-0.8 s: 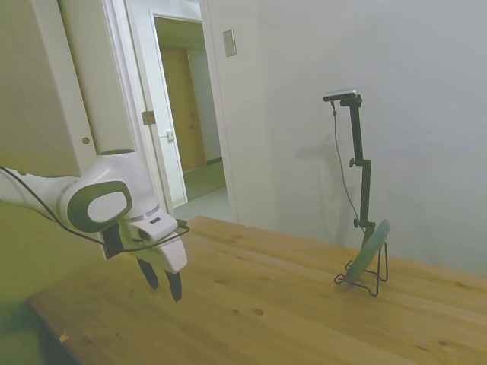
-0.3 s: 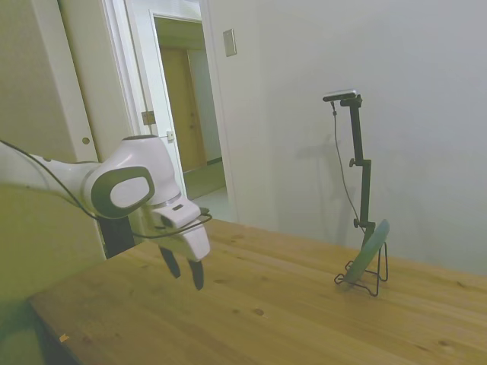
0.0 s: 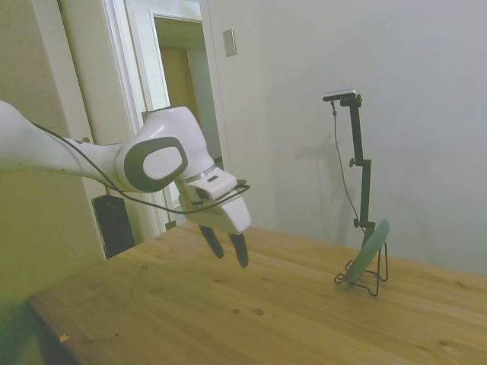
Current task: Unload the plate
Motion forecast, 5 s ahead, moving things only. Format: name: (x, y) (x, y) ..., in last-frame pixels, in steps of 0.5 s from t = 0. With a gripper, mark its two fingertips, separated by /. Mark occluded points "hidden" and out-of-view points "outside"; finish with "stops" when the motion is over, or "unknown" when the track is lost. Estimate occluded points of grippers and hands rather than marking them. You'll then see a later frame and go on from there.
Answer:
green plate: (366, 254) (366, 254) (366, 254) (366, 254) (366, 254) (366, 254) (366, 254) (366, 254) (367, 258) (369, 257) (358, 237)
gripper: (241, 266)/(219, 257) (319, 262)/(294, 253) (322, 261)/(302, 249) (364, 249)/(342, 237) (387, 250)/(364, 239) (391, 255)/(368, 244) (390, 256)/(367, 246) (385, 255)/(366, 247) (382, 253)/(375, 250) (378, 252)/(378, 252) (373, 234)/(373, 234)

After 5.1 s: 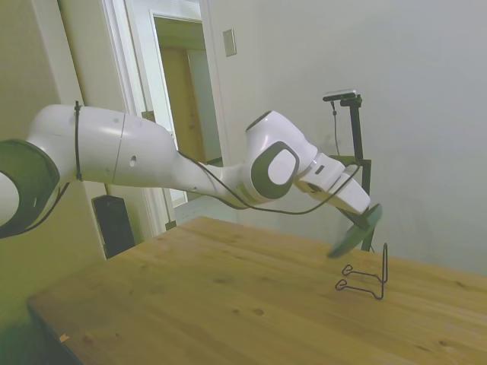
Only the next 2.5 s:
green plate: (355, 232) (293, 220) (257, 262) (255, 285) (258, 295) (257, 296)
gripper: (367, 227)/(367, 227) (304, 214)/(304, 214) (262, 253)/(262, 253) (269, 290)/(269, 290) (290, 308)/(290, 308) (291, 295)/(290, 294)

